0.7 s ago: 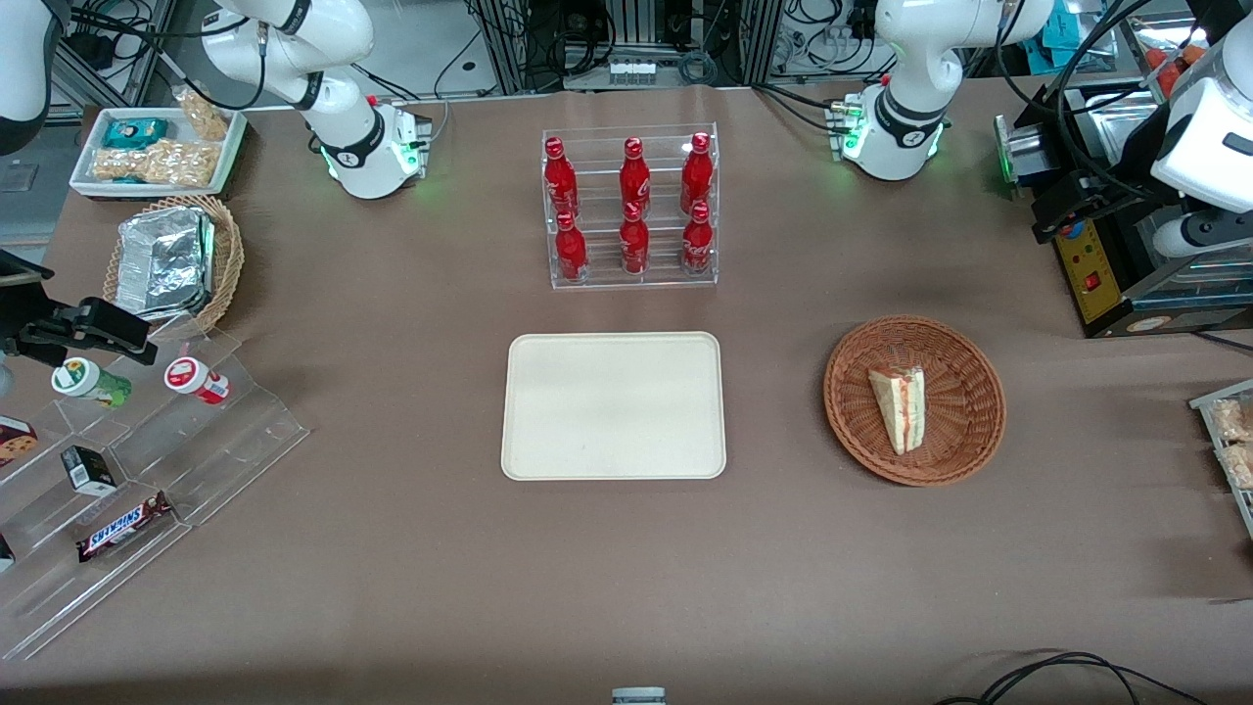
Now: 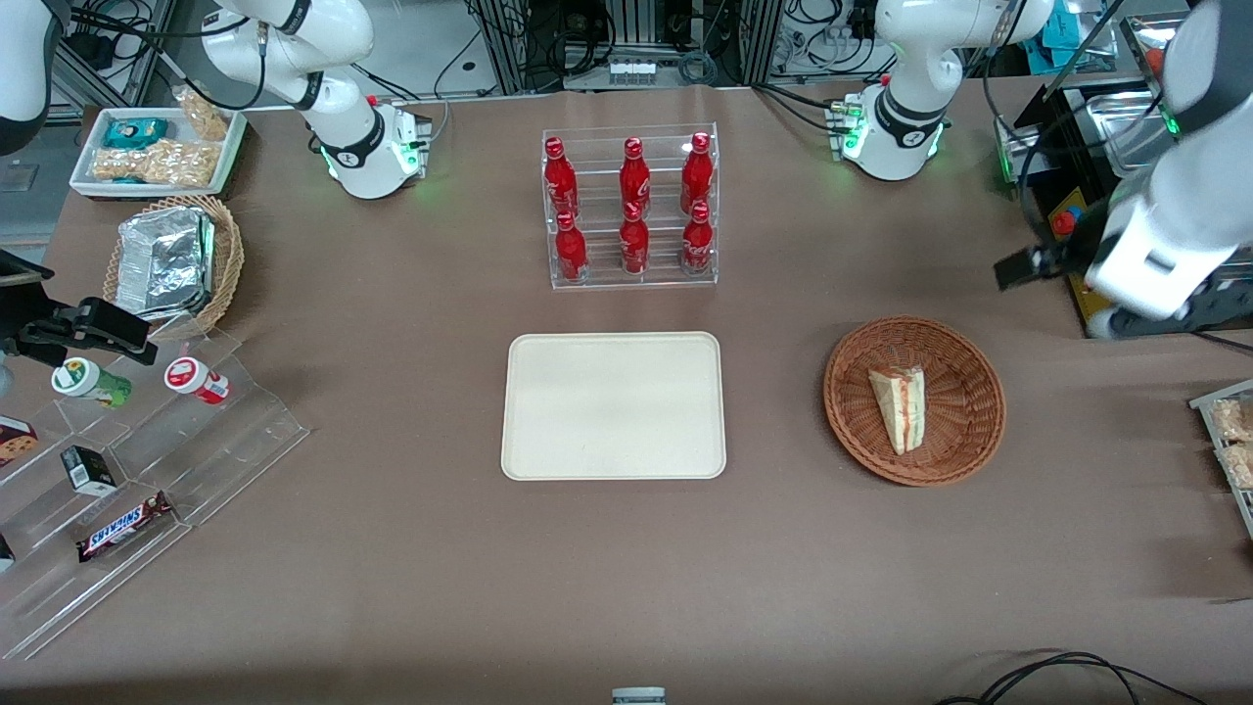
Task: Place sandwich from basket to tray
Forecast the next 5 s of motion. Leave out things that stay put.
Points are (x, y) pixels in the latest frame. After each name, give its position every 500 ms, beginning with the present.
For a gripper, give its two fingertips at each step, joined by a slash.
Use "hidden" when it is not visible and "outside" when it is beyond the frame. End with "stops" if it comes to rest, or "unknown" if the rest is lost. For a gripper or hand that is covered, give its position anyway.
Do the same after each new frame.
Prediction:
wrapped triangular sandwich: (899, 407) (899, 407) (899, 407) (899, 407) (862, 410) (797, 415) (706, 412) (617, 407) stops
gripper: (1001, 283)/(1077, 266) (934, 374)/(995, 356) (890, 390)/(942, 376) (881, 385)/(930, 372) (896, 387)/(910, 382) (852, 390)/(858, 387) (682, 377)/(688, 375) (606, 380)/(619, 378) (616, 400)/(669, 387) (770, 354)/(840, 334) (986, 290)/(1064, 273)

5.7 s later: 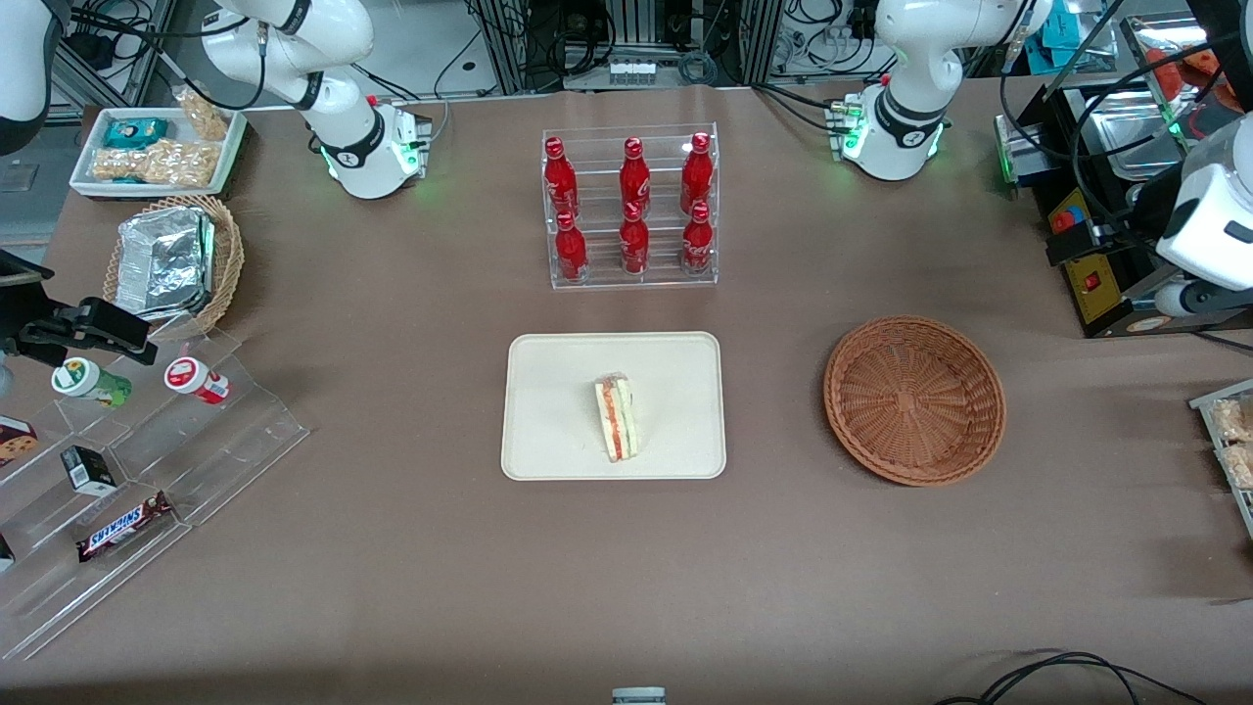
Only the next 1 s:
gripper: (1052, 257)/(1133, 237) (1060, 231)/(1145, 215) (1053, 223)/(1140, 208)

